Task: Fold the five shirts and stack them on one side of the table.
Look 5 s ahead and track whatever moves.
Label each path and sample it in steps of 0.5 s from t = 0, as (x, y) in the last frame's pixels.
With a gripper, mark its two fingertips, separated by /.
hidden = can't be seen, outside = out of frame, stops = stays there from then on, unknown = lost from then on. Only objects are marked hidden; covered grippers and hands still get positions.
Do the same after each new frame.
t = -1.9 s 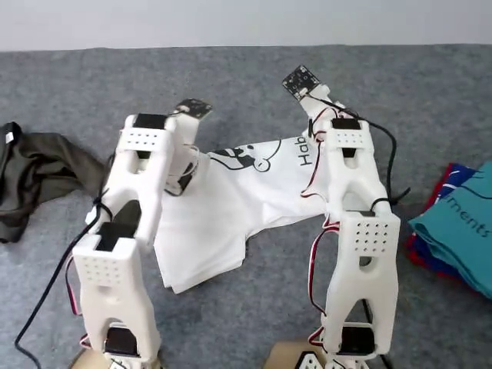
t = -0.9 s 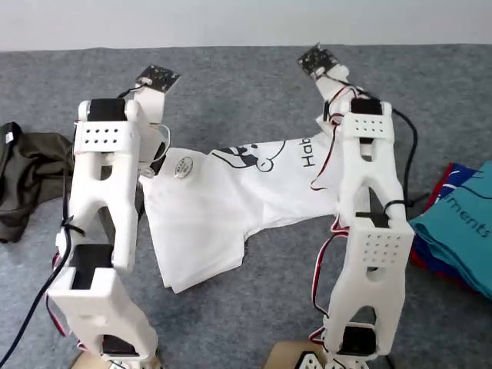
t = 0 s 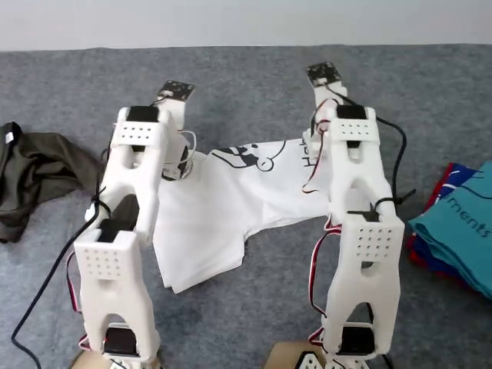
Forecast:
left gripper: (168, 183)/(163, 181) (155, 183)/(149, 181) (153, 177)/(148, 176) (171, 172)/(165, 170) (165, 171)/(160, 170) (136, 164)/(131, 163) (52, 167)/(46, 168) outside outside outside outside
right gripper: (322, 159)/(328, 158) (340, 160)/(346, 158) (344, 155)/(350, 153) (329, 150)/(336, 148) (331, 152)/(338, 149) (332, 145)/(338, 143) (331, 144)/(337, 141) (284, 184)/(290, 178) (227, 234)/(232, 224) (204, 266)/(209, 253) (204, 288)/(211, 271)

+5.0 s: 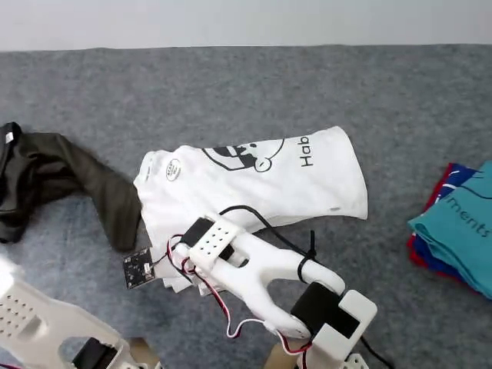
white printed T-shirt: (241, 194) (242, 194) (242, 193) (243, 193) (245, 188) (248, 183) stops
right gripper: (204, 288)/(211, 271) (203, 271)/(208, 258) (202, 254)/(205, 245) (201, 238)/(202, 233) (201, 214)/(203, 209) (201, 188)/(203, 184) (214, 173)/(218, 168) (212, 181)/(222, 167) (192, 206)/(196, 199) (191, 207)/(194, 201) (196, 202)/(199, 197)

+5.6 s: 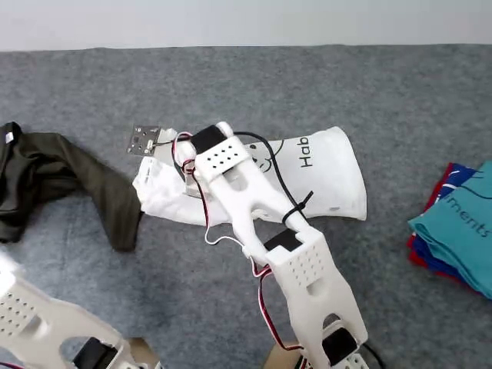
left gripper: outside outside outside outside outside outside outside (72, 165)/(65, 167) (107, 173)/(101, 173) (166, 187)/(160, 184) (163, 179)/(157, 177)
right gripper: (201, 196)/(204, 191) (205, 195)/(208, 190) (209, 194)/(212, 189) (220, 194)/(223, 189) (240, 195)/(243, 190) (206, 189)/(209, 184) (217, 181)/(220, 175) (259, 166)/(263, 161) (300, 163)/(305, 158) (324, 164)/(330, 160) (326, 160)/(331, 157)

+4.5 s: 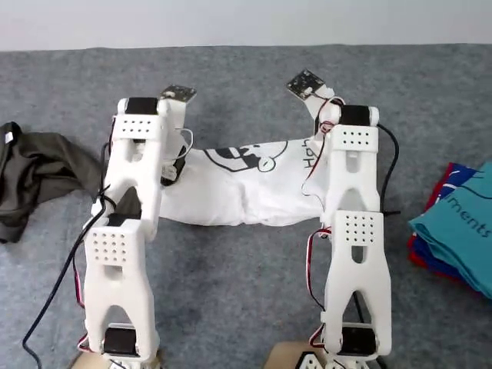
left gripper: (166, 187)/(160, 184) (163, 179)/(157, 177) (157, 157)/(151, 155) (80, 188)/(73, 189) (63, 211)/(56, 212) (65, 231)/(58, 233) (64, 243)/(57, 245) stops
right gripper: (324, 164)/(330, 160) (326, 160)/(331, 157) (318, 152)/(324, 148) (331, 150)/(337, 147) (360, 163)/(374, 161) (346, 168)/(367, 167) (329, 175)/(354, 174) (332, 169)/(357, 168) (331, 175)/(353, 174) (333, 179)/(340, 178) (339, 171)/(345, 171)

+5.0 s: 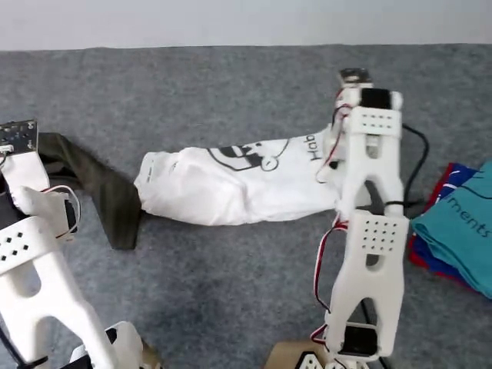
white printed T-shirt: (254, 180) (284, 178) (283, 178) (260, 178) (243, 179) (239, 178) (237, 178) (237, 178) (237, 178) (236, 179) (235, 182)
right gripper: (339, 171)/(345, 171) (369, 169)/(375, 169) (339, 158)/(345, 157) (270, 158)/(275, 154) (226, 168)/(230, 164) (213, 173)/(218, 168) (206, 171)/(213, 164) (221, 171)/(230, 161) (270, 171)/(275, 167) (223, 200)/(228, 196) (226, 188)/(231, 183)

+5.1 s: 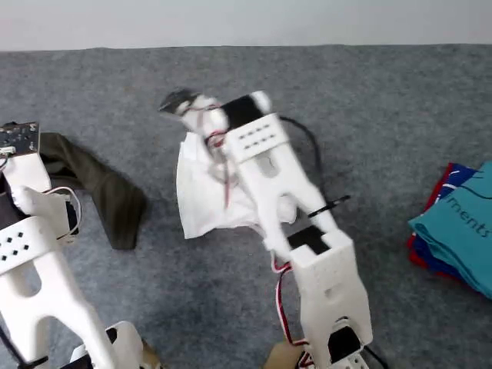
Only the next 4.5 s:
left gripper: (63, 246)/(56, 248) (63, 246)/(56, 248) (63, 246)/(56, 248) (63, 246)/(56, 248) (63, 246)/(56, 248) (83, 245)/(76, 246) (134, 239)/(127, 238) (178, 223)/(172, 221) (183, 224)/(177, 221) (180, 210)/(174, 208)
right gripper: (230, 183)/(234, 178) (218, 189)/(223, 184) (207, 194)/(211, 190) (200, 199)/(204, 194) (210, 199)/(214, 194) (233, 203)/(238, 199) (274, 211)/(279, 207) (299, 209)/(304, 205) (298, 205)/(304, 202) (293, 206)/(298, 203)

